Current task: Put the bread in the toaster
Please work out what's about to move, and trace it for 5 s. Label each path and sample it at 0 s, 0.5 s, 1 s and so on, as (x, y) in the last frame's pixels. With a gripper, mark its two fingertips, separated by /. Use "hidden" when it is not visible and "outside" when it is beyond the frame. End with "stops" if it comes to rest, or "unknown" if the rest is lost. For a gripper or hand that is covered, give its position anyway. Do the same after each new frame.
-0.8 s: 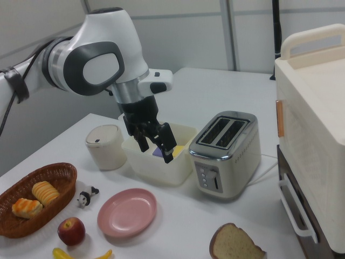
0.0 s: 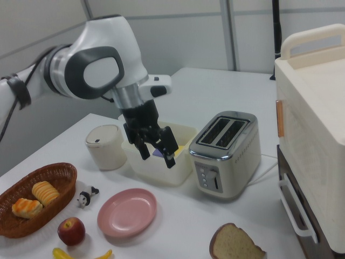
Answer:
bread slice: (237, 251) (237, 251) (237, 251) (236, 250) (234, 249) (238, 250) (243, 251) (247, 249) (244, 223) (241, 198) (238, 172)
gripper: (172, 166)/(149, 159) (176, 195)/(152, 189) (200, 241)/(175, 233) outside outside outside outside/(216, 257) (227, 257)/(224, 256) (231, 249)/(229, 248) (237, 224)/(236, 224) (215, 170)/(214, 170)

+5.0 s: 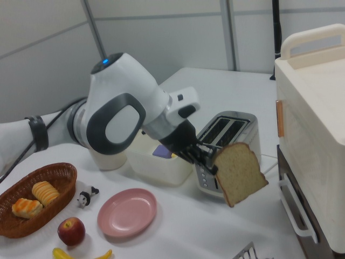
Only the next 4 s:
bread slice: (239, 173) (225, 139) (220, 123) (215, 109) (211, 105) (209, 114) (209, 122) (212, 128) (213, 131)
gripper: (215, 171)/(214, 171) (204, 138)/(203, 138) (199, 115)/(198, 115) (196, 107)/(195, 107) (193, 109)/(193, 110) (192, 122)/(191, 122) (196, 126)/(190, 127) (200, 125)/(184, 126) (169, 149)/(143, 146)

